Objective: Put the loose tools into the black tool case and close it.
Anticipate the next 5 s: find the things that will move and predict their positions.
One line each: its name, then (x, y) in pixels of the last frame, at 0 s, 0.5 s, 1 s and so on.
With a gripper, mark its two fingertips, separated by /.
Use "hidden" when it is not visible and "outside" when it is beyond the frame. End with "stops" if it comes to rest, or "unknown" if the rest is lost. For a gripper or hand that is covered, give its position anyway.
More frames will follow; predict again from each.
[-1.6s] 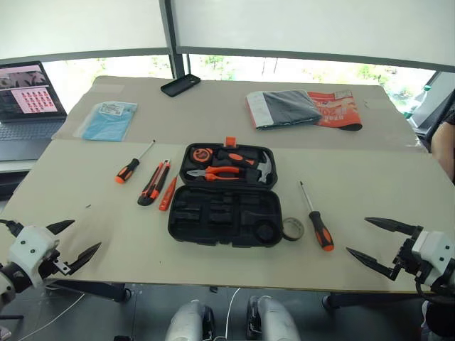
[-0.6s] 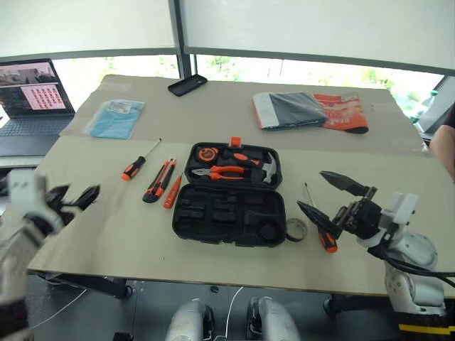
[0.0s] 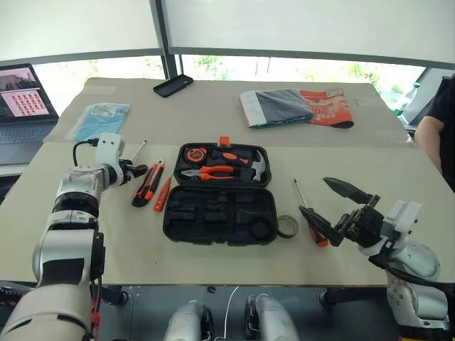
black and orange flat screwdriver: (124, 166) (171, 175) (218, 184) (215, 191) (221, 192) (215, 192) (216, 193) stops
black and orange Phillips screwdriver: (312, 220) (314, 220) (316, 220) (321, 222) (320, 221) (318, 220) (320, 221) (321, 222) (321, 222) (319, 222) (318, 220)
orange voltage tester pen: (163, 195) (164, 194) (166, 193) (171, 192) stops
orange and black utility knife: (148, 185) (149, 184) (151, 183) (157, 181) stops
roll of black tape: (287, 226) (288, 226) (290, 227) (295, 228) (295, 228) (293, 227) (294, 228) (296, 228) (296, 228) (294, 228) (292, 227)
black tool case: (220, 194) (222, 194) (224, 193) (229, 193) stops
left gripper: (131, 163)/(147, 167) (171, 172)/(180, 177) (211, 182)/(213, 187) (212, 189)/(212, 194) (219, 190)/(219, 196) (216, 190)/(216, 196) (218, 189)/(218, 195) (220, 189)/(220, 193) (224, 190)/(224, 194) (201, 185)/(203, 213) (187, 210)/(188, 249)
right gripper: (323, 178)/(299, 206) (329, 181)/(308, 212) (335, 183)/(317, 218) (310, 172)/(295, 209) (305, 169)/(290, 207) (304, 168)/(288, 205) (303, 170)/(287, 205) (302, 171)/(287, 206) (304, 175)/(288, 209) (367, 227)/(340, 247) (374, 228)/(343, 239)

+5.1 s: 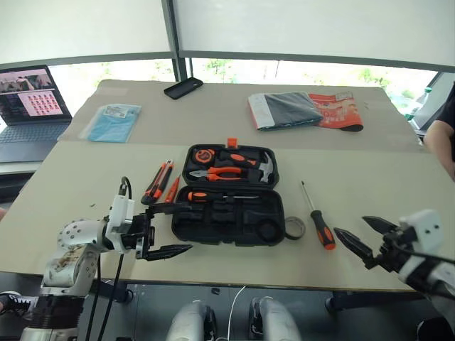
black and orange flat screwdriver: (215, 196) (213, 196) (210, 197) (213, 197) (215, 197) (213, 197) (212, 197) (210, 198) (206, 199) stops
black and orange Phillips screwdriver: (319, 222) (313, 197) (307, 172) (259, 190) (238, 203) (239, 205) (239, 206) (240, 208) (237, 209) stops
orange voltage tester pen: (171, 194) (169, 194) (166, 195) (169, 194) (170, 194) (169, 194) (167, 194) (166, 195) (162, 196) stops
orange and black utility knife: (157, 183) (154, 184) (151, 185) (154, 184) (156, 183) (154, 184) (152, 184) (151, 185) (148, 186) stops
roll of black tape: (294, 228) (292, 227) (289, 227) (293, 228) (295, 229) (293, 228) (291, 227) (289, 227) (286, 226) stops
black tool case: (228, 195) (226, 195) (224, 195) (227, 195) (229, 195) (227, 196) (225, 196) (224, 196) (220, 197) stops
left gripper: (192, 207)/(193, 246) (195, 205)/(200, 242) (198, 202)/(208, 238) (173, 206)/(188, 237) (163, 209)/(179, 239) (163, 209)/(179, 239) (164, 209)/(180, 239) (164, 208)/(180, 238) (162, 206)/(179, 234) (160, 203)/(178, 230) (104, 212)/(130, 227)
right gripper: (362, 217)/(333, 228) (339, 195)/(319, 205) (316, 173)/(304, 183) (267, 186)/(264, 199) (247, 195)/(247, 209) (246, 189)/(244, 209) (246, 184)/(242, 208) (241, 182)/(242, 203) (233, 191)/(233, 204) (225, 200)/(225, 205) (255, 190)/(250, 208)

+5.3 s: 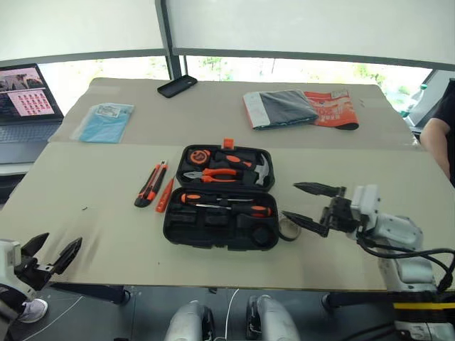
black and orange flat screwdriver: (209, 199) (207, 200) (210, 198) (215, 198) (215, 198) (216, 198) (216, 198) (221, 198) stops
black and orange Phillips screwdriver: (240, 210) (237, 210) (240, 209) (245, 209) (245, 209) (246, 209) (248, 209) (252, 208) stops
orange voltage tester pen: (165, 195) (163, 197) (166, 195) (171, 193) (171, 193) (172, 192) (172, 192) (174, 190) (171, 186) (176, 188) (203, 202)
orange and black utility knife: (151, 185) (149, 185) (154, 183) (161, 183) (160, 183) (161, 182) (163, 181) (165, 180) (161, 179) (155, 178) (156, 178)
roll of black tape: (289, 229) (288, 229) (289, 229) (293, 230) (293, 230) (294, 230) (295, 231) (300, 232) stops
black tool case: (223, 198) (220, 198) (223, 197) (228, 197) (228, 197) (229, 197) (231, 197) (235, 197) stops
left gripper: (49, 233)/(82, 237) (116, 197)/(134, 200) (149, 190)/(170, 198) (159, 190)/(175, 196) (165, 192)/(183, 197) (164, 192)/(181, 197) (163, 192)/(179, 197) (167, 189)/(181, 192) (168, 183)/(177, 186) (175, 184)/(181, 189) (201, 197)/(202, 206)
right gripper: (293, 185)/(282, 212) (290, 176)/(279, 206) (286, 173)/(275, 205) (283, 173)/(272, 205) (282, 173)/(270, 205) (281, 173)/(270, 204) (280, 173)/(269, 204) (277, 174)/(266, 205) (275, 175)/(265, 207) (280, 176)/(271, 209) (292, 178)/(282, 210)

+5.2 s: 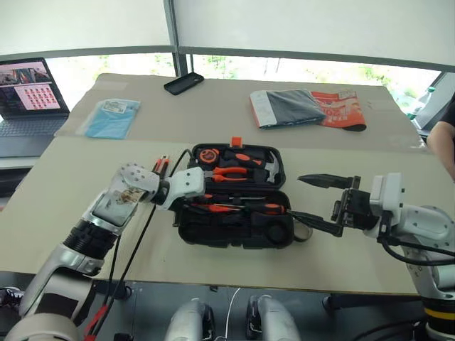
orange and black utility knife: (156, 178) (155, 178) (154, 179) (156, 179) (155, 179) (155, 179) (157, 178) (159, 178) (157, 178) (154, 179) (179, 192)
left gripper: (212, 202)/(210, 212) (212, 204)/(210, 216) (212, 197)/(210, 212) (214, 191)/(213, 204) (216, 202)/(214, 206) (198, 210)/(201, 215) (105, 229)/(127, 232) (73, 216)/(104, 218) (124, 176)/(150, 179) (151, 173)/(170, 176) (178, 184)/(186, 193)
right gripper: (297, 178)/(286, 210) (297, 180)/(285, 212) (296, 181)/(285, 213) (293, 183)/(284, 215) (290, 185)/(281, 216) (291, 185)/(281, 216) (301, 184)/(288, 216) (302, 176)/(287, 210) (293, 166)/(277, 200) (290, 169)/(275, 203) (297, 182)/(283, 217)

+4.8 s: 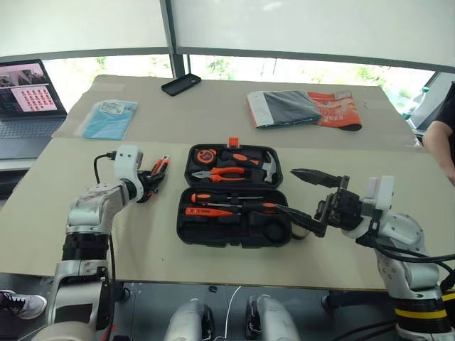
orange and black utility knife: (153, 180) (218, 210) (228, 226) (229, 226) (230, 231) stops
left gripper: (151, 173)/(164, 175) (218, 202)/(219, 220) (230, 217)/(227, 234) (231, 217)/(229, 234) (240, 220)/(235, 233) (240, 224)/(237, 229) (235, 224)/(233, 228) (203, 215)/(204, 234) (170, 205)/(174, 239) (198, 211)/(197, 251) (204, 215)/(203, 256)
right gripper: (290, 171)/(275, 205) (306, 198)/(294, 234) (316, 202)/(299, 237) (315, 202)/(299, 237) (312, 198)/(298, 234) (309, 199)/(296, 232) (310, 203)/(297, 237) (344, 226)/(328, 257) (379, 249)/(359, 278) (311, 223)/(310, 261) (301, 229)/(299, 252)

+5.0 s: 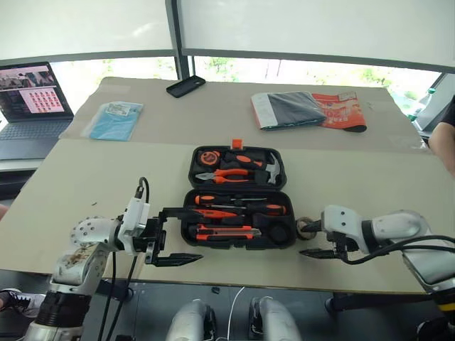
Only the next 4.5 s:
black and orange flat screwdriver: (223, 200) (223, 200) (224, 200) (225, 200) (223, 200) (216, 201) (213, 208) stops
black and orange Phillips screwdriver: (255, 209) (255, 209) (255, 209) (257, 209) (255, 209) (248, 210) (246, 220) stops
orange voltage tester pen: (214, 214) (214, 214) (214, 214) (215, 214) (214, 214) (207, 216) (201, 222) stops
orange and black utility knife: (227, 232) (227, 232) (228, 232) (230, 233) (228, 233) (221, 235) (213, 242) stops
roll of black tape: (305, 228) (301, 229) (282, 228) (283, 229) (280, 232) (273, 234) (267, 248) stops
black tool case: (238, 198) (238, 198) (239, 198) (240, 198) (239, 198) (231, 199) (228, 207) stops
left gripper: (204, 215)/(203, 256) (204, 215)/(204, 257) (204, 218)/(204, 259) (195, 217)/(197, 255) (169, 189)/(179, 208) (180, 184)/(181, 187) (180, 190)/(182, 195) (164, 183)/(175, 190) (175, 178)/(182, 184) (187, 173)/(188, 177)
right gripper: (301, 229)/(299, 252) (297, 232)/(292, 240) (278, 230)/(273, 240) (283, 220)/(283, 236) (294, 189)/(294, 212) (284, 194)/(285, 197) (283, 202)/(283, 208) (301, 191)/(292, 203) (290, 188)/(284, 196) (279, 185)/(277, 190)

